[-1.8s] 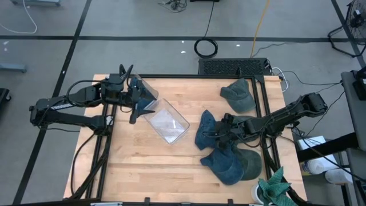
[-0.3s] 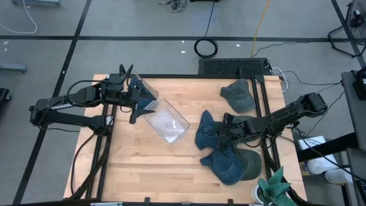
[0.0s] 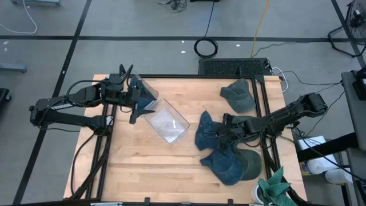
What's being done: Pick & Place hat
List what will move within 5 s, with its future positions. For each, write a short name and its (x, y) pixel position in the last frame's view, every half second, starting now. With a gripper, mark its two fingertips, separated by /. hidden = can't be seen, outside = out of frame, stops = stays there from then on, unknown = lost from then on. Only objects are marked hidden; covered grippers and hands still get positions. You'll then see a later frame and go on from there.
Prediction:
blue baseball cap: (210, 131) (210, 132) (210, 132) (210, 131) (209, 131) (209, 130) (207, 129) (206, 128) (206, 126) (208, 125) (210, 123)
robot's right gripper: (213, 132)/(213, 132) (213, 132)/(213, 132) (213, 132)/(213, 132) (213, 132)/(213, 132) (212, 131)/(212, 131) (211, 130)/(211, 130) (211, 128)/(211, 128) (210, 128)/(210, 128) (211, 126)/(211, 126) (214, 123)/(214, 123) (216, 120)/(216, 120)

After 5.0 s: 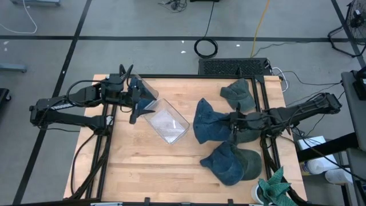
blue baseball cap: (210, 123) (207, 119) (206, 112) (204, 115) (203, 118) (203, 110) (203, 112) (203, 117) stops
robot's right gripper: (216, 120)/(216, 120) (215, 116)/(215, 116) (214, 110)/(214, 110) (212, 115)/(212, 115) (210, 118)/(210, 118) (213, 109)/(213, 109) (211, 113)/(211, 113) (212, 115)/(212, 115) stops

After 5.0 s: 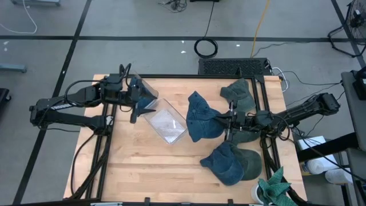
robot's left gripper: (157, 98)/(156, 110) (158, 97)/(157, 108) (160, 100)/(159, 111) (183, 115)/(184, 122) (191, 113)/(191, 118) (191, 105)/(192, 108) (189, 106)/(188, 108) (189, 107)/(189, 110) (188, 106)/(190, 109) (189, 108)/(190, 111) (192, 109)/(193, 111)

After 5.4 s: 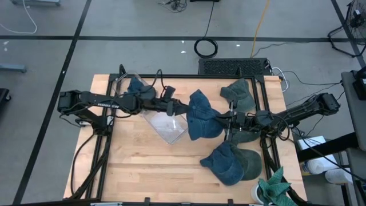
blue baseball cap: (203, 117) (203, 117) (203, 117) (202, 118) (185, 120) (170, 112) (152, 92) (136, 80) (140, 87) (141, 89) (142, 90)
robot's left gripper: (193, 108)/(193, 110) (193, 109)/(193, 111) (193, 109)/(193, 109) (191, 110)/(191, 110) (188, 114)/(188, 114) (176, 108)/(176, 108) (152, 78)/(152, 78) (136, 67)/(136, 67) (137, 69)/(137, 69) (136, 79)/(136, 79) (141, 91)/(141, 92)

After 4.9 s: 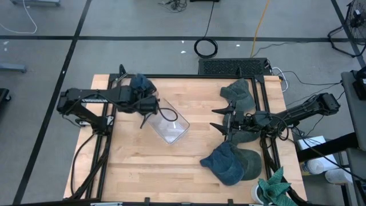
blue baseball cap: (142, 90) (142, 91) (142, 91) (141, 91) (139, 92) (138, 93) (137, 93) (136, 93) stops
robot's left gripper: (140, 90)/(140, 90) (142, 90)/(141, 90) (143, 94)/(143, 94) (140, 88)/(139, 88) (135, 80)/(135, 80) (135, 75)/(134, 76) (132, 66)/(130, 73) (130, 80)/(131, 86) (131, 98)/(131, 99) (129, 101)/(129, 101) (130, 102)/(130, 103)

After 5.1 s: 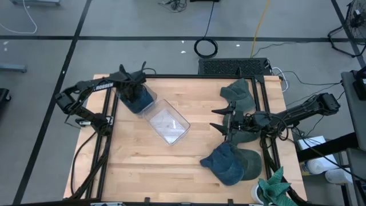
robot's left gripper: (129, 102)/(130, 103) (128, 96)/(129, 97) (138, 97)/(138, 97) (136, 101)/(136, 101) (135, 97)/(136, 98) (141, 96)/(141, 97) (152, 105)/(152, 106) (142, 105)/(142, 105) (144, 102)/(143, 107) stops
robot's right gripper: (210, 123)/(211, 111) (210, 123)/(211, 111) (210, 123)/(211, 111) (210, 123)/(211, 111) (210, 123)/(211, 111) (210, 123)/(211, 111) (210, 123)/(211, 112) (210, 123)/(211, 112) (206, 139)/(207, 126) (218, 168)/(219, 157) (227, 164)/(233, 156)

